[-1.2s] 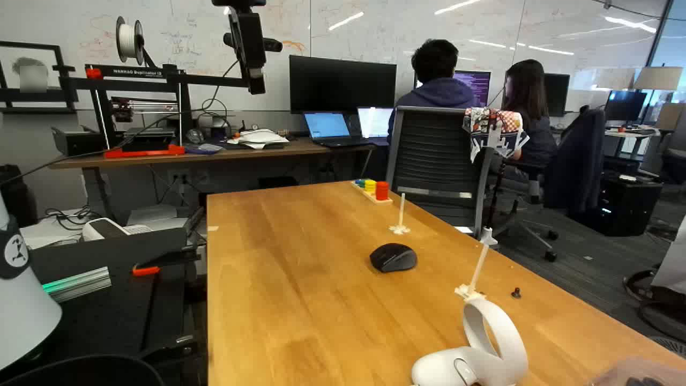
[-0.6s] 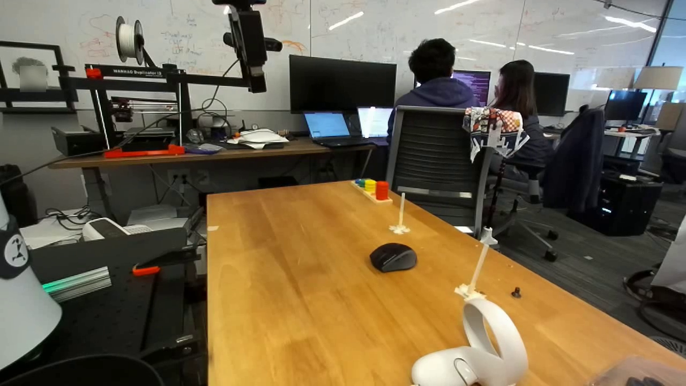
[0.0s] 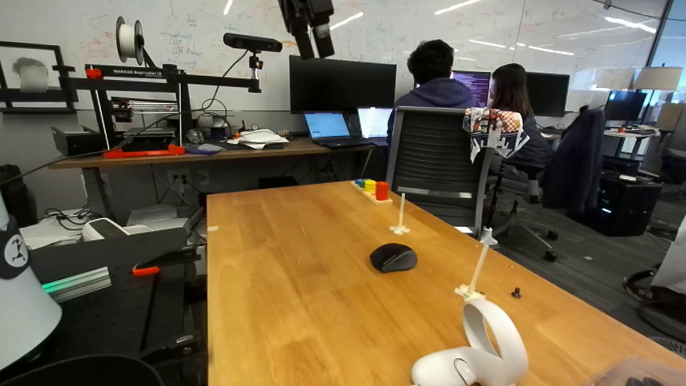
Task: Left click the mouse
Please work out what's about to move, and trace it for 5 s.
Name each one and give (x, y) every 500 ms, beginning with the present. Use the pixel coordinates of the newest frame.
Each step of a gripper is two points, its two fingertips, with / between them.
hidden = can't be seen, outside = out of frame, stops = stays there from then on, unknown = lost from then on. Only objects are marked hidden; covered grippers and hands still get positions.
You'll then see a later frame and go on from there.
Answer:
gripper: (328, 57)/(309, 60) (395, 80)/(377, 80) (412, 128)/(409, 127) (409, 174)/(406, 172) (398, 207)/(396, 205) (389, 232)/(387, 230) (387, 250)/(386, 248) (386, 261)/(385, 258) (386, 261)/(385, 258) (398, 249)/(397, 246) (428, 203)/(426, 201)

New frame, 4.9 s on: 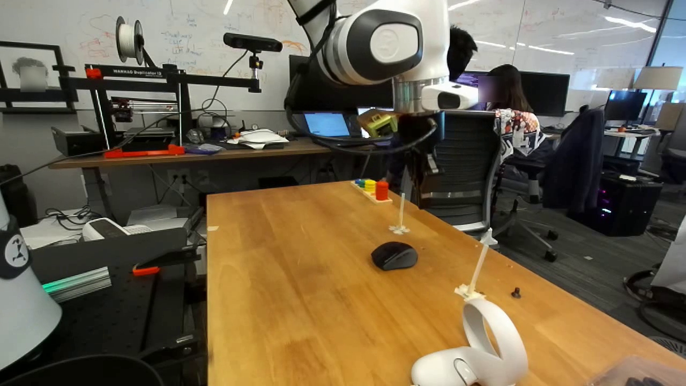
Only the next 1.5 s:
gripper: (425, 210)/(422, 208) (439, 166)/(437, 164) (434, 140)/(430, 138) (423, 120)/(414, 115)

